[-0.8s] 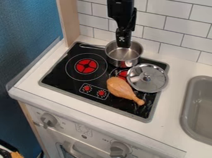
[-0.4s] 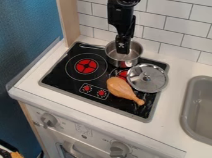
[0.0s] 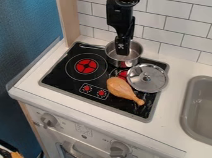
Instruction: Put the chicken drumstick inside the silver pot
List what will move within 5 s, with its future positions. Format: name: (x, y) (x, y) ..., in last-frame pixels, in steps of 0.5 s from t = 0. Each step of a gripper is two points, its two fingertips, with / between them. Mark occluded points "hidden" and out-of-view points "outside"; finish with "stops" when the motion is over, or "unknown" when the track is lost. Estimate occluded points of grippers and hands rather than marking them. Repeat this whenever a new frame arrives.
toy chicken drumstick: (123, 90) (123, 90) (123, 90) (123, 90) (123, 90) (123, 90) (123, 89) (124, 80) (130, 45) (136, 42) (126, 45)
black robot gripper: (122, 55)/(127, 50) (130, 78)/(138, 71) (136, 96)/(144, 86) (135, 109)/(146, 96) (132, 111)/(144, 98) (133, 110)/(141, 100) (136, 109)/(140, 103) (137, 100)/(141, 94) (143, 61)/(148, 56) (148, 57)/(152, 53) (137, 58)/(141, 54)

